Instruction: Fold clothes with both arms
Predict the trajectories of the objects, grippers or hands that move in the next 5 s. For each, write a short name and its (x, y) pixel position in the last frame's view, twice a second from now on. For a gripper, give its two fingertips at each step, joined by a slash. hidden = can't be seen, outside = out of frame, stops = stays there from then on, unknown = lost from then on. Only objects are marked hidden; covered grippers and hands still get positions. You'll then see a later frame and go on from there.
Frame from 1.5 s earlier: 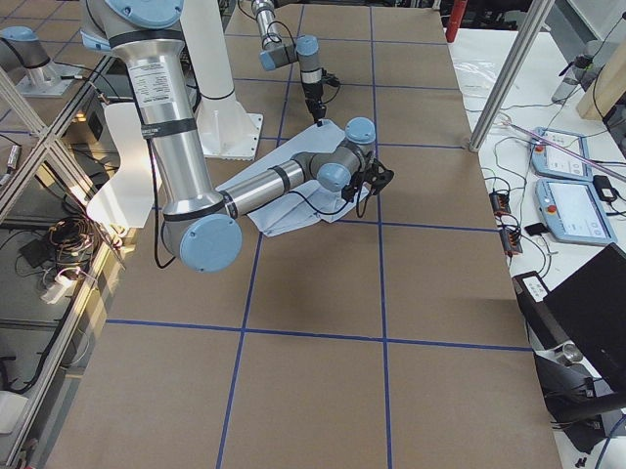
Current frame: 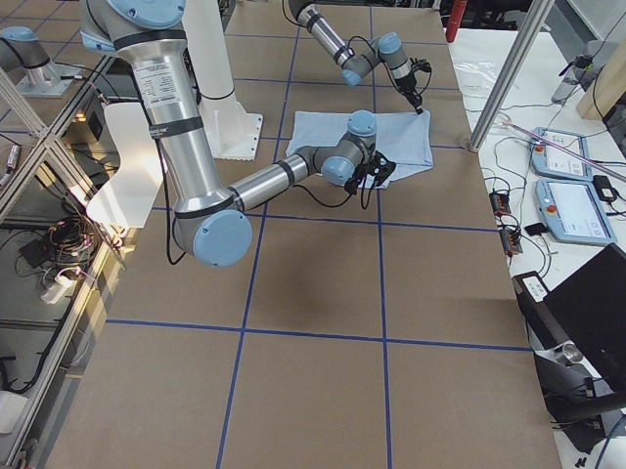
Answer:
robot's left gripper: (419, 113)/(419, 113) (410, 104)/(414, 107) (386, 83)/(388, 86) (380, 75)/(382, 78) stops
robot's right gripper: (371, 176)/(355, 193) (364, 164)/(350, 182) (343, 145)/(333, 163) (318, 137)/(316, 154) (305, 141)/(308, 154) (303, 149)/(308, 160) (305, 160)/(310, 171) (300, 174)/(305, 185) (307, 166)/(309, 178) (311, 146)/(299, 161) (311, 143)/(292, 153)

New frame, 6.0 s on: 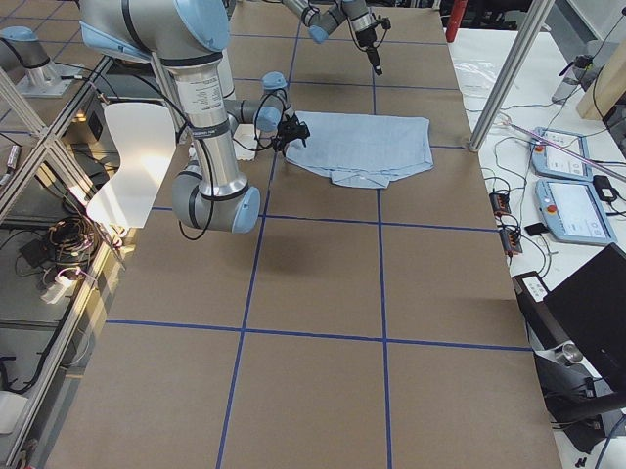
robot's left gripper: (378, 73)/(380, 75) (378, 72)/(380, 75) (379, 71)/(381, 73) (378, 70)/(380, 72) (378, 70)/(380, 73) (356, 84)/(359, 86) (309, 104)/(313, 106) (290, 113)/(294, 116) stops
robot's right gripper: (304, 146)/(285, 156) (303, 149)/(286, 157) (303, 149)/(288, 157) (303, 152)/(295, 156) (300, 152)/(299, 153) stops

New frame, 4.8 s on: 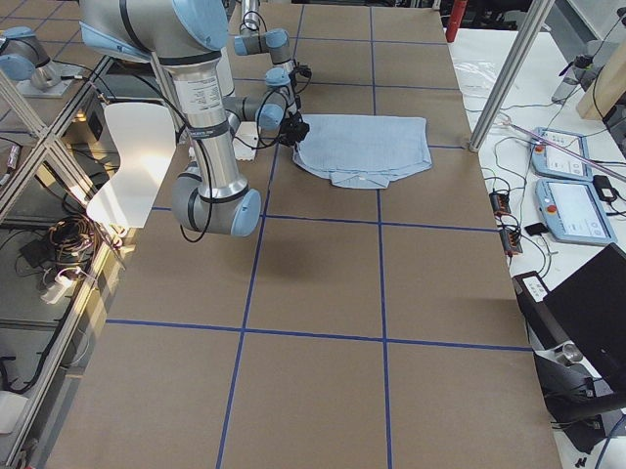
light blue shirt: (362, 149) (362, 149) (361, 149) (354, 149) (346, 148) (345, 147) (353, 146) stops
robot's left gripper: (294, 115)/(298, 118) (294, 116)/(298, 118) (295, 116)/(296, 117) (290, 101)/(290, 101) (295, 77)/(296, 77) (347, 80)/(347, 80) (373, 100)/(373, 100) (387, 97)/(392, 98) (387, 86)/(391, 88) (391, 52)/(391, 56) (388, 18)/(385, 24)
robot's right gripper: (298, 150)/(297, 150) (298, 150)/(297, 150) (298, 150)/(297, 150) (287, 142)/(286, 142) (284, 126)/(284, 126) (338, 129)/(338, 129) (378, 140)/(377, 141) (403, 142)/(395, 148) (416, 159)/(403, 174) (410, 197)/(403, 218) (403, 241)/(402, 269)

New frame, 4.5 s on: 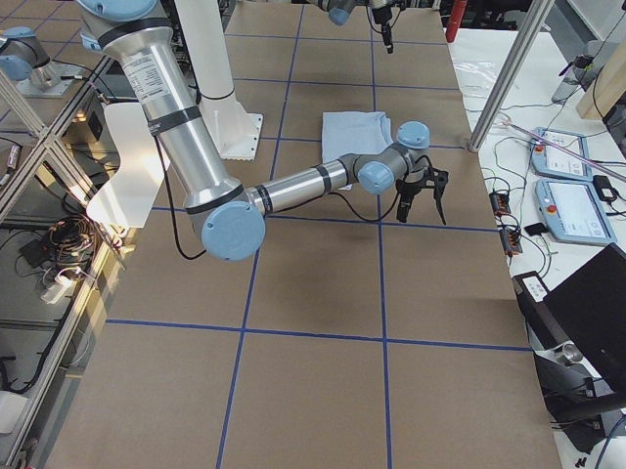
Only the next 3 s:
robot's left gripper: (391, 51)/(391, 56) (388, 17)/(385, 23) outside outside outside stops
robot's right gripper: (410, 197)/(403, 219) (403, 242)/(402, 270) (378, 288)/(385, 320) (363, 292)/(371, 324) (359, 292)/(368, 325) (358, 292)/(365, 325) (357, 288)/(364, 321)

